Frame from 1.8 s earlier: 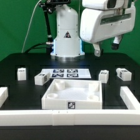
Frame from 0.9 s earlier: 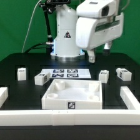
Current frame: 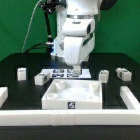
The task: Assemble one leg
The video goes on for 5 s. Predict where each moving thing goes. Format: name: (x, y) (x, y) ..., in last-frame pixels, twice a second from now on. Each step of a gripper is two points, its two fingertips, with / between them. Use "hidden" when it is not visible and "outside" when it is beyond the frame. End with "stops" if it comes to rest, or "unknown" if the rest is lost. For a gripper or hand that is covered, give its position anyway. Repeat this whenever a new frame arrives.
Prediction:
white square tabletop: (74, 95) (74, 95) (74, 95) (72, 95) (71, 95) (77, 96) (85, 98) (92, 100) (95, 101) (98, 101) (100, 102)
gripper: (79, 75)/(84, 68) (81, 87)/(84, 80) (80, 89)/(83, 82) (81, 86)/(82, 85) (82, 86)/(82, 85) (85, 87)/(85, 87) (86, 88)/(86, 87) (95, 90)/(95, 89) (99, 91)/(99, 90) (99, 92)/(98, 89) (100, 95)/(97, 87)

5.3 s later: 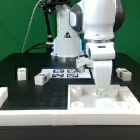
gripper: (100, 95)/(97, 87) (103, 80)/(101, 74) (101, 81)/(104, 75) (106, 78)/(119, 73) (113, 76)/(130, 72) (115, 74)/(131, 71) (115, 69)/(131, 66) (115, 70)/(129, 68) (115, 74)/(130, 73) (116, 76)/(128, 74) (119, 75)/(125, 75)

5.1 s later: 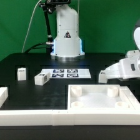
white table leg: (122, 74) (120, 67) (117, 53) (118, 60) (118, 62) (118, 61) (117, 62) (118, 64) (119, 65) (121, 74) (123, 83)
gripper: (119, 75)/(125, 75) (118, 69)/(124, 68) (114, 54)/(121, 53) (114, 60)/(122, 59) (113, 60)/(120, 59) (112, 57)/(120, 56) (110, 59)/(119, 57) (115, 59)/(124, 58) (114, 61)/(123, 60) (117, 70)/(126, 69) (117, 82)/(127, 80)

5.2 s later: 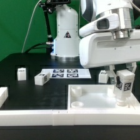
white table leg: (124, 86) (124, 90) (124, 92) (123, 92) stops
gripper: (118, 83)/(127, 82) (119, 86)/(128, 84) (119, 88)/(128, 87) (113, 90)/(133, 86) (113, 90)/(133, 86) (110, 84)/(131, 80) (113, 83)/(133, 78) (114, 83)/(135, 78) (112, 84)/(135, 79) (118, 83)/(129, 81) (118, 83)/(129, 81)

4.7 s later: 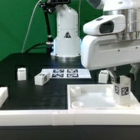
gripper: (118, 83)/(129, 81) (117, 82)/(129, 82) (117, 82)/(128, 84) (117, 81)/(125, 84) (116, 80)/(131, 85) (114, 82)/outside (113, 83)/(139, 81) (113, 85)/(132, 82) (118, 84)/(128, 82) (117, 83)/(129, 83) (119, 82)/(129, 85)

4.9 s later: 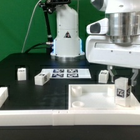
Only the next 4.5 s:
gripper: (118, 83)/(130, 84) (119, 82)/(127, 85) (115, 81)/(133, 87) (113, 82)/(139, 84) (114, 85)/(139, 83) (118, 86)/(133, 84) (119, 86)/(130, 85) (116, 85)/(129, 86) (118, 84)/(126, 87) (116, 83)/(127, 88)

